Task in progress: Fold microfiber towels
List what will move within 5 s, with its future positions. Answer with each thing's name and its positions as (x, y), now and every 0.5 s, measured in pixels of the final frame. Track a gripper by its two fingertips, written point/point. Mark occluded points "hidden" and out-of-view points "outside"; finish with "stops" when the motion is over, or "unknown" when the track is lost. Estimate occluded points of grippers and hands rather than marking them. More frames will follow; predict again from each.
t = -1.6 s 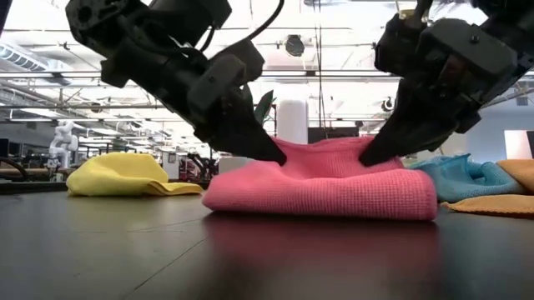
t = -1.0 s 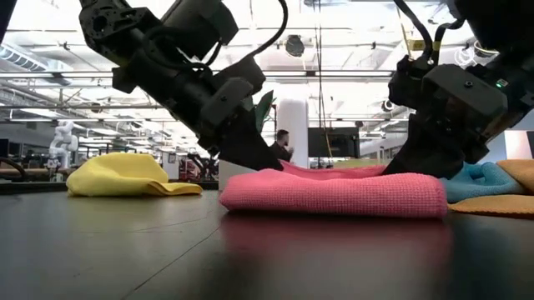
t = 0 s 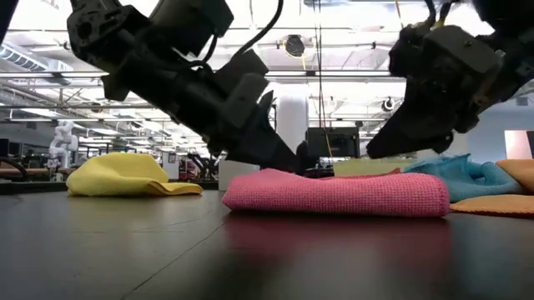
pink microfiber towel: (335, 193) (329, 193) (326, 193) (329, 192) (332, 192) (325, 194) (316, 197) (310, 199) (308, 198) (308, 198) (285, 193)
left gripper: (299, 177)/(303, 170) (283, 156)/(290, 147) (269, 152)/(277, 143) (257, 174)/(264, 166) (244, 196)/(252, 189) (242, 190)/(249, 183) (241, 177)/(248, 171) (239, 176)/(246, 170) (233, 192)/(242, 187) (284, 163)/(293, 154) (236, 188)/(247, 182)
right gripper: (372, 158)/(366, 150) (366, 152)/(361, 145) (361, 154)/(356, 149) (359, 170)/(353, 164) (357, 185)/(351, 179) (350, 172)/(344, 166) (343, 152)/(336, 144) (337, 149)/(330, 141) (334, 170)/(328, 165) (333, 154)/(326, 144) (373, 199)/(357, 191)

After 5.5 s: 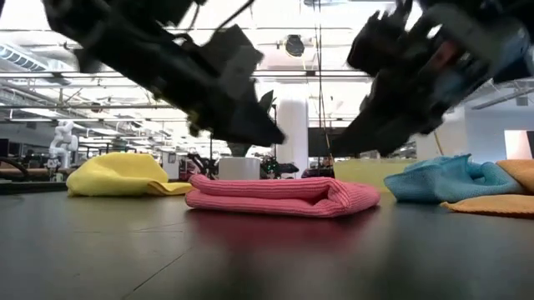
pink microfiber towel: (282, 196) (290, 196) (276, 196) (264, 197) (252, 197) (222, 197) (231, 195) (246, 196) (251, 197) (251, 197) (270, 195)
left gripper: (278, 145)/(285, 137) (249, 186)/(269, 179) (235, 186)/(250, 181) (224, 177)/(234, 173) (209, 152)/(216, 147) (148, 199)/(166, 191) (181, 191)/(195, 185) (212, 170)/(221, 165) (183, 178)/(207, 169) (216, 137)/(227, 130) (221, 134)/(228, 127)
right gripper: (335, 157)/(329, 150) (367, 197)/(354, 182) (361, 191)/(351, 181) (351, 182)/(344, 174) (331, 166)/(325, 159) (322, 185)/(315, 178) (328, 199)/(315, 191) (327, 161)/(312, 151) (296, 158)/(287, 145) (265, 190)/(251, 172) (281, 196)/(267, 178)

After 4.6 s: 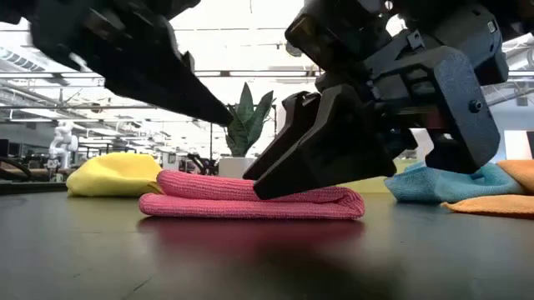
pink microfiber towel: (251, 197) (275, 195) (298, 193) (310, 195) (311, 198) (306, 191) (274, 171) (223, 181) (135, 193) (88, 202) (87, 204)
left gripper: (227, 126)/(233, 119) (220, 136)/(226, 129) (213, 146)/(220, 140) (228, 145)/(240, 137) (218, 194)/(242, 181) (229, 178)/(239, 157) (208, 115)/(214, 97) (149, 131)/(156, 113) (36, 149)/(52, 136) (2, 159)/(8, 153) (14, 161)/(15, 156)
right gripper: (259, 197)/(244, 178) (286, 196)/(272, 178) (313, 194)/(301, 178) (324, 129)/(317, 118) (392, 32)/(364, 50) (390, 46)/(351, 67) (378, 59)/(342, 76) (317, 122)/(303, 121) (297, 152)/(291, 144) stops

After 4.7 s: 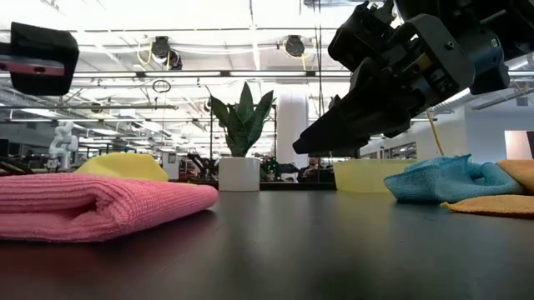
pink microfiber towel: (75, 206) (95, 203) (114, 201) (133, 198) (131, 202) (129, 205) (131, 203) (134, 201) (136, 200) (127, 199) (128, 198)
left gripper: (0, 163)/(0, 158) (23, 160)/(26, 155) (46, 158)/(51, 152) (69, 155)/(77, 148) (44, 170)/(58, 164) (18, 185)/(40, 180) (0, 184)/(1, 175) (15, 183)/(18, 175) (90, 182)/(110, 178) (62, 156)/(79, 150) (59, 157)/(76, 152)
right gripper: (298, 154)/(293, 146) (298, 152)/(293, 144) (298, 150)/(292, 141) (298, 148)/(292, 139) (299, 147)/(293, 138) (300, 147)/(294, 137) (260, 139)/(255, 132) (218, 184)/(211, 177) (225, 185)/(219, 179) (208, 165)/(201, 158) (207, 165)/(201, 159)

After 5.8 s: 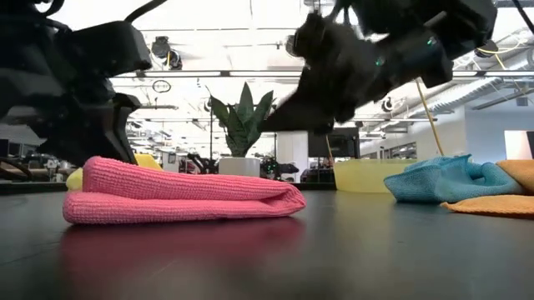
pink microfiber towel: (183, 196) (188, 195) (201, 194) (219, 193) (230, 185) (238, 175) (247, 165) (245, 155) (237, 145) (239, 152) (256, 163)
left gripper: (125, 182)/(142, 177) (185, 193)/(197, 187) (200, 189)/(209, 183) (186, 175)/(194, 169) (191, 161)/(198, 156) (200, 147)/(207, 142) (208, 134)/(215, 128) (188, 175)/(200, 168) (173, 180)/(183, 174) (165, 174)/(173, 169) (195, 189)/(206, 184)
right gripper: (262, 132)/(257, 126) (246, 182)/(234, 175) (246, 181)/(233, 172) (254, 144)/(246, 134) (258, 141)/(252, 130) (261, 146)/(255, 135) (264, 151)/(259, 139) (256, 136)/(251, 123) (243, 116)/(238, 103) (243, 125)/(239, 114) (249, 141)/(244, 130)

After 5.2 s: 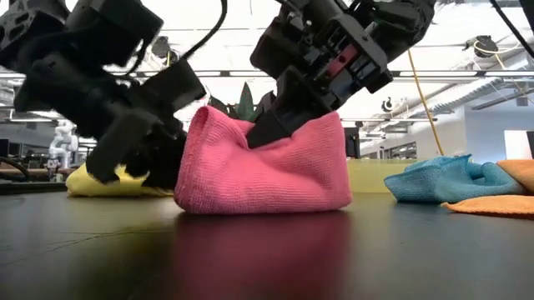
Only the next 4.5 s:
pink microfiber towel: (263, 167) (257, 173) (248, 176) (248, 168) (272, 197) (272, 197) (258, 189) (251, 159) (250, 155) (253, 160)
left gripper: (207, 195)/(219, 190) (189, 131)/(214, 116) (157, 100)/(209, 70) (155, 92)/(210, 58) (156, 104)/(215, 82) (199, 187)/(245, 173) (195, 191)/(211, 185) (194, 184)/(207, 177) (193, 195)/(206, 189) (184, 197)/(199, 190)
right gripper: (251, 148)/(246, 137) (243, 162)/(238, 152) (231, 167)/(226, 158) (237, 135)/(231, 128) (322, 122)/(312, 106) (368, 211)/(299, 182) (313, 205)/(296, 170) (300, 140)/(293, 123) (283, 115)/(277, 105) (282, 122)/(276, 112)

